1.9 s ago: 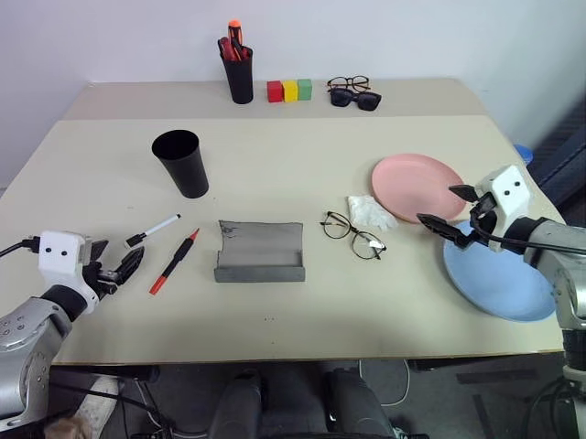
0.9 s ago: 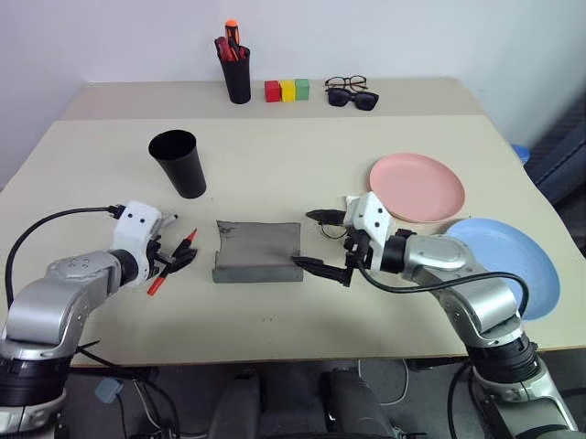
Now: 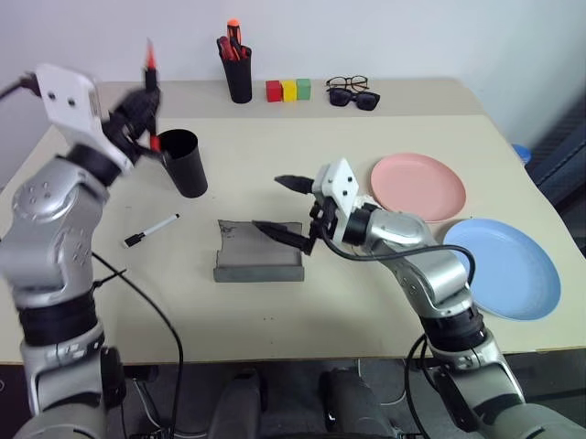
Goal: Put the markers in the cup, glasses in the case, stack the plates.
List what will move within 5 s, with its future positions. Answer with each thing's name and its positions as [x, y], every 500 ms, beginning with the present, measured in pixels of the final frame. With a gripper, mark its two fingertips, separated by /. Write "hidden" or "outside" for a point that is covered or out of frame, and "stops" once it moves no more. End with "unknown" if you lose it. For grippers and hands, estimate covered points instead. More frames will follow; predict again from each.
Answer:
red and black marker: [152, 97] [155, 110] [164, 153] [164, 153] [164, 153] [177, 151] [164, 153] [164, 153] [172, 152] stops
white marker with black cap: [151, 230] [151, 230] [137, 234] [140, 233] [134, 222] [49, 130] [134, 112] hidden [168, 160] stops
gray glasses case: [259, 252] [259, 252] [251, 252] [251, 252] [251, 252] [251, 252] [251, 252] [251, 252] [254, 251] [251, 243] [249, 237]
left gripper: [148, 92]/[157, 91] [149, 97]/[158, 97] [77, 102]/[120, 103] [120, 175]/[152, 190] [137, 203]/[152, 213] [42, 114]/[52, 112] [126, 89]/[135, 88] [139, 89]/[166, 93] [225, 227]/[237, 260] [245, 265]/[253, 280] [235, 252]/[243, 266]
right gripper: [274, 178]/[252, 221] [262, 155]/[233, 191] [259, 159]/[230, 198] [253, 183]/[232, 227] [252, 194]/[234, 241] [250, 196]/[233, 243] [246, 190]/[227, 237] [248, 189]/[229, 236] [285, 189]/[268, 235] [306, 196]/[291, 240] [326, 201]/[309, 239]

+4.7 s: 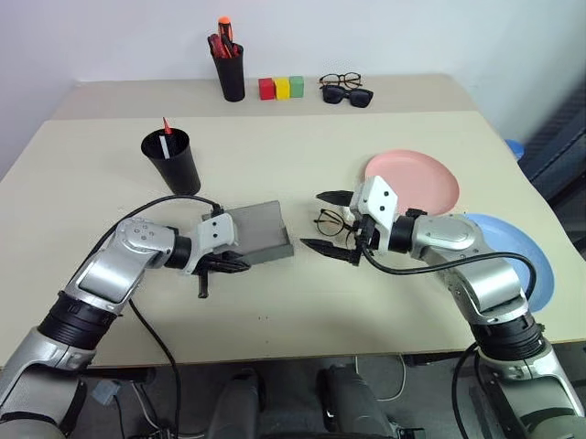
gray glasses case: [248, 237] [249, 237] [250, 238] [250, 238] [249, 238] [247, 241] [253, 240] [263, 240] [261, 245] [261, 261] [264, 273]
round thin-framed glasses: [347, 232] [347, 232] [347, 232] [347, 232] [325, 222] [255, 215] [260, 236] [268, 240] [263, 245] [262, 250] hidden
pink plate: [411, 184] [411, 184] [411, 184] [411, 184] [411, 184] [411, 184] [411, 184] [411, 184] [411, 184] [411, 184] [423, 189]
left gripper: [244, 257]/[251, 267] [229, 248]/[238, 266] [217, 244]/[227, 267] [216, 251]/[228, 274] [205, 247]/[218, 270] [159, 252]/[180, 269] [168, 239]/[187, 253] [207, 198]/[216, 205] [240, 192]/[246, 197] [250, 229]/[255, 235] [254, 244]/[258, 252]
right gripper: [316, 196]/[299, 240] [333, 204]/[315, 239] [347, 213]/[331, 237] [350, 224]/[344, 229] [330, 214]/[326, 218] [262, 206]/[259, 210] [264, 215]/[260, 228] [275, 191]/[268, 226] [308, 203]/[298, 241] [340, 202]/[326, 232] [387, 204]/[370, 223]

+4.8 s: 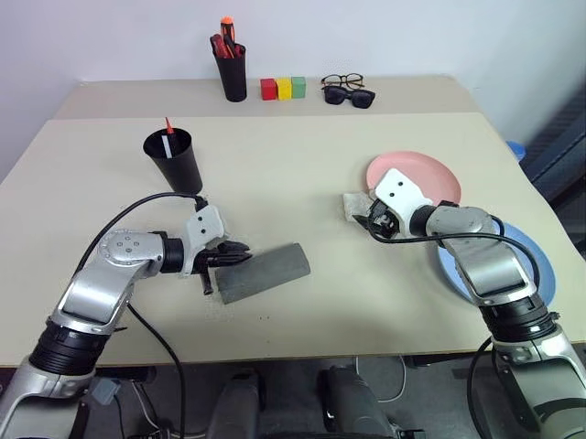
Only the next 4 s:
red and black marker: [174, 152] [179, 152] [183, 152] [187, 153] [187, 153] [187, 153] [181, 154] [175, 155] [172, 155]
white marker with black cap: [168, 160] [172, 160] [177, 160] [180, 160] [180, 160] [180, 160] [174, 162] [168, 163] [166, 164]
pink plate: [411, 184] [441, 197] [470, 211] [504, 240] [504, 255] [504, 267] [500, 265] [496, 263] [494, 262]
crumpled white tissue: [363, 209] [367, 210] [371, 211] [375, 212] [372, 212] [368, 212] [428, 237] [487, 262] [508, 271]
left gripper: [249, 248]/[253, 255] [262, 239]/[266, 246] [276, 230]/[280, 237] [294, 221]/[298, 228] [272, 220]/[276, 226] [255, 220]/[259, 226] [252, 215]/[256, 220] [248, 209]/[253, 214] [218, 207]/[223, 210]
right gripper: [372, 196]/[353, 216] [411, 215]/[397, 233] [450, 235]/[441, 250] [493, 273]/[486, 284] [427, 237]/[421, 248] [374, 209]/[368, 217] [427, 197]/[410, 214] [481, 185]/[452, 212] [458, 164]/[426, 194]

